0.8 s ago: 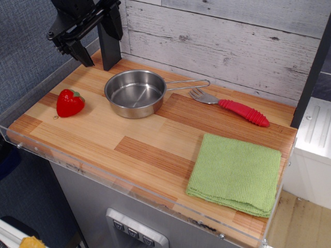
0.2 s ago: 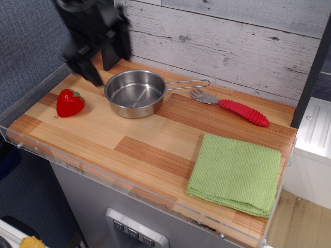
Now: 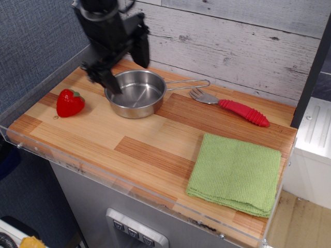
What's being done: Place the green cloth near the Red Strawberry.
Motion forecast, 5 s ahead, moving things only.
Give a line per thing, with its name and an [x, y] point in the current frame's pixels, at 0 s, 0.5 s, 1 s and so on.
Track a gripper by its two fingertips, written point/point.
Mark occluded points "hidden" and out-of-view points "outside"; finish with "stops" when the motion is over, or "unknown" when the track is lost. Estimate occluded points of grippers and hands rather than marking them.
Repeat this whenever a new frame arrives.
green cloth: [235, 174] [235, 174] [235, 174] [235, 174] [226, 170] [215, 166] [204, 161] [179, 155] [145, 146] [121, 141] [109, 137]
black robot gripper: [117, 94]/[144, 67] [160, 118]/[187, 91] [202, 149]/[231, 123] [228, 176]/[259, 150] [222, 179]/[252, 154] [210, 176]/[240, 153] [199, 173]/[227, 152] [173, 166]/[201, 146] [139, 157]/[165, 137] [114, 150]/[139, 129] [98, 146]/[124, 125]

